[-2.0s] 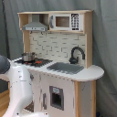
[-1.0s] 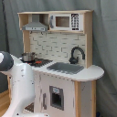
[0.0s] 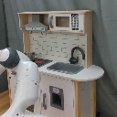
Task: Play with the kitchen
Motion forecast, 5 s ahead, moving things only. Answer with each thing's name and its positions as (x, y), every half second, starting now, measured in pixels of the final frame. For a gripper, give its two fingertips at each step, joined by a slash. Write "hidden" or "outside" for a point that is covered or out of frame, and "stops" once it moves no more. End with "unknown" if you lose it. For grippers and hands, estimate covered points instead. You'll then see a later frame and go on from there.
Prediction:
robot gripper: outside outside (4, 74)/(7, 87) (8, 73)/(10, 86) (10, 72)/(12, 85) (12, 72)/(14, 85) (14, 73)/(16, 85) (15, 75)/(17, 87) (16, 76)/(18, 88) (16, 78)/(19, 90) (18, 80)/(20, 92)

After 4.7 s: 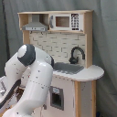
white toy oven door with window: (25, 101) (25, 101) (25, 101) (25, 101) (25, 101) (25, 101) (25, 101) (25, 101) (24, 101) (22, 102) (21, 103)
robot gripper: (17, 79)/(19, 91) (18, 80)/(20, 92) (19, 81)/(21, 93) (20, 81)/(22, 93) (21, 80)/(23, 93) (22, 80)/(24, 92) (22, 80)/(24, 92) (23, 83)/(24, 89) (22, 85)/(22, 88) (20, 86)/(20, 89) (17, 87)/(18, 90)

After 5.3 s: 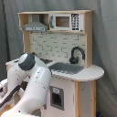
white toy oven door with window: (19, 104) (16, 104) (14, 105) (13, 105) stops
robot gripper: (15, 88)/(15, 91) (13, 89)/(13, 91) (11, 90)/(11, 93) (10, 91)/(10, 93) (10, 91)/(10, 94) (9, 87)/(10, 94) (8, 81)/(10, 94) (8, 79)/(10, 93) (6, 78)/(8, 92) (5, 76)/(7, 91) (3, 75)/(6, 90)

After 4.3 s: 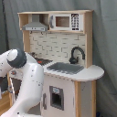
robot gripper: (5, 77)/(8, 91) (4, 75)/(6, 90) (2, 74)/(5, 89) (0, 73)/(3, 88) (0, 73)/(1, 88) outside outside outside outside outside outside

